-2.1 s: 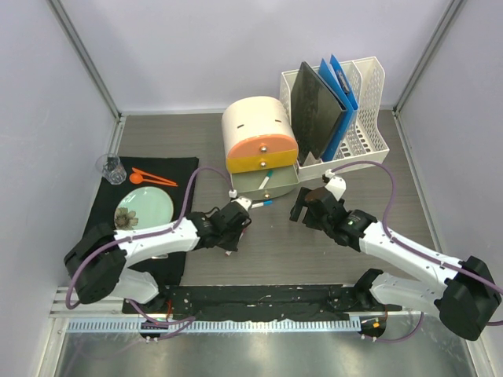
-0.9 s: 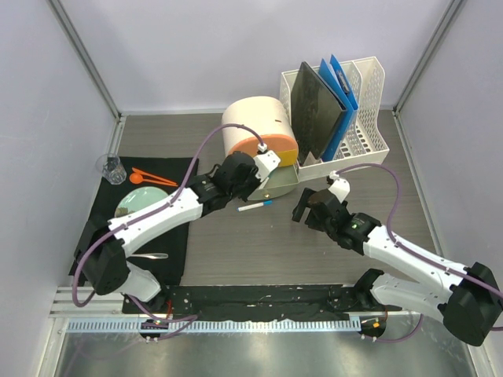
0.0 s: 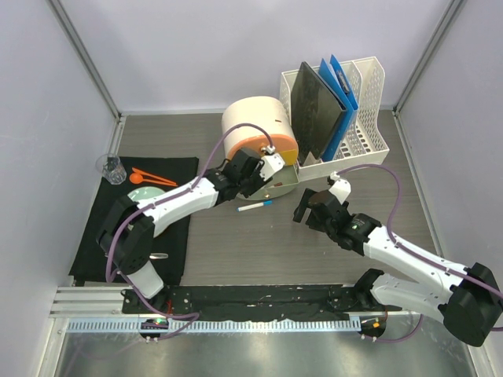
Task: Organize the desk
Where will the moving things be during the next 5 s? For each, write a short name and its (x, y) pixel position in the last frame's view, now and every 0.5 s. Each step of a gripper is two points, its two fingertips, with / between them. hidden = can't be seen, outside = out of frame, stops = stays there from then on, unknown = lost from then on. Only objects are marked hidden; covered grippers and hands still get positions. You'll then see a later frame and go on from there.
robot's left gripper: (249, 177)/(255, 185) (235, 166)/(250, 178) (210, 194)/(236, 208) (202, 201)/(229, 211) (203, 206)/(229, 214) (204, 208)/(230, 215) (199, 208)/(226, 213) (201, 213)/(228, 218) (203, 214)/(228, 221) (208, 217)/(233, 225) (216, 214)/(239, 224)
robot's right gripper: (296, 212)/(320, 219) (296, 213)/(320, 220) (290, 212)/(314, 219) (286, 211)/(310, 218) stops

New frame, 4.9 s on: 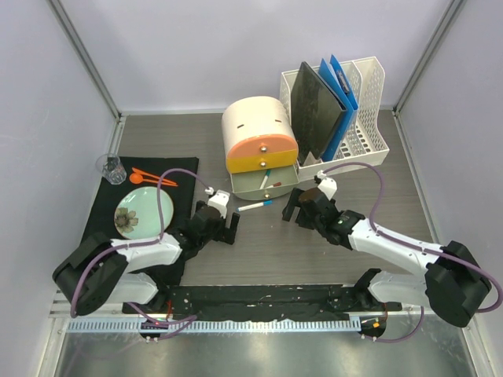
white marker with blue cap: (255, 206) (255, 206) (256, 207) (256, 212) (257, 213) (257, 214) (257, 214) (258, 216) (262, 227) (259, 239) (262, 240)
robot's left gripper: (212, 219)/(236, 228) (224, 202)/(246, 214) (238, 206)/(252, 217) (246, 221)/(253, 227) (236, 214)/(252, 225) (244, 210)/(259, 220) (247, 214)/(260, 222) (252, 218)/(256, 220) (255, 239)/(256, 240) (251, 248)/(253, 249) (255, 248)/(256, 249)
robot's right gripper: (284, 211)/(308, 218) (288, 214)/(312, 220) (290, 215)/(314, 221) (290, 215)/(315, 222) (290, 215)/(315, 222) (290, 217)/(315, 223) (291, 217)/(316, 224) (291, 217)/(316, 224) (291, 217)/(316, 224) (292, 216)/(317, 223) (297, 207)/(322, 215)

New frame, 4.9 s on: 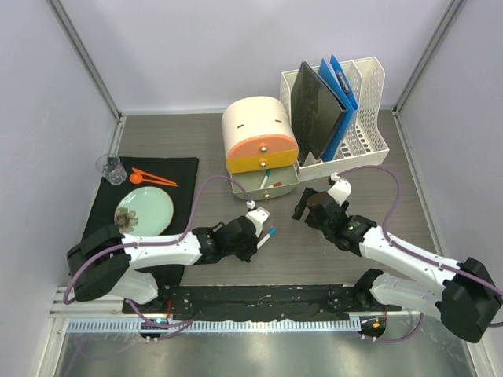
white marker with blue cap: (262, 242) (263, 235) (258, 223) (251, 211) (247, 201) (250, 186) (256, 178) (260, 179) stops
robot's left gripper: (254, 248)/(256, 249) (257, 243)/(259, 244) (249, 233)/(251, 234) (239, 222)/(241, 223) (238, 210)/(240, 211) (238, 187)/(240, 189) (249, 185)/(250, 187) (247, 184)/(248, 185) (242, 181)/(247, 187) (230, 170)/(245, 180) (205, 172)/(229, 177)
robot's right gripper: (297, 208)/(321, 217) (299, 205)/(323, 214) (299, 205)/(323, 214) (299, 205)/(323, 215) (299, 206)/(323, 215) (300, 206)/(323, 216) (300, 206)/(323, 216) (301, 207)/(325, 217) (302, 208)/(325, 218) (297, 213)/(321, 222) (282, 216)/(305, 222)

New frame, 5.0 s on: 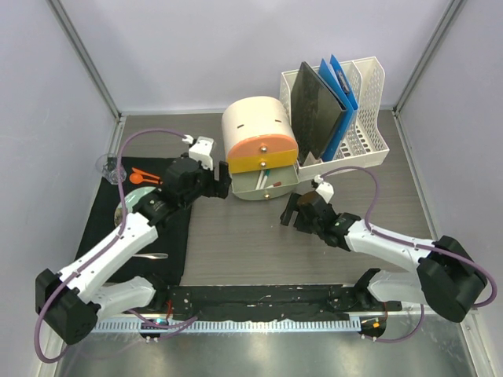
pale green drawer: (265, 183) (265, 183) (265, 183) (264, 183) (264, 183) (264, 182) (263, 181) (264, 178) (264, 174) (264, 169) (264, 168)
robot's left gripper: (207, 172)/(230, 178) (196, 166)/(219, 167) (201, 159)/(224, 158) (193, 127)/(216, 123) (207, 107)/(225, 101) (212, 101)/(228, 95) (218, 107)/(232, 100) (221, 108)/(233, 101) (222, 109)/(234, 103) (222, 109)/(233, 104) (217, 113)/(229, 107)
robot's right gripper: (282, 217)/(305, 223) (270, 200)/(286, 204) (260, 195)/(272, 198) (259, 193)/(270, 195) (260, 193)/(270, 195) (261, 192)/(271, 194) (261, 192)/(271, 194) (264, 189)/(269, 190) (265, 183)/(270, 184) (264, 175)/(270, 176) (263, 175)/(274, 177)

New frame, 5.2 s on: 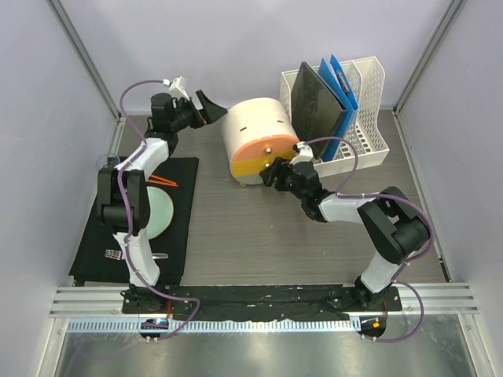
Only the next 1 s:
robot's left gripper: (211, 115)/(226, 110) (189, 106)/(211, 103) (173, 133)/(198, 129)
robot's right gripper: (262, 172)/(277, 174) (265, 169)/(282, 170) (273, 177)/(294, 179)

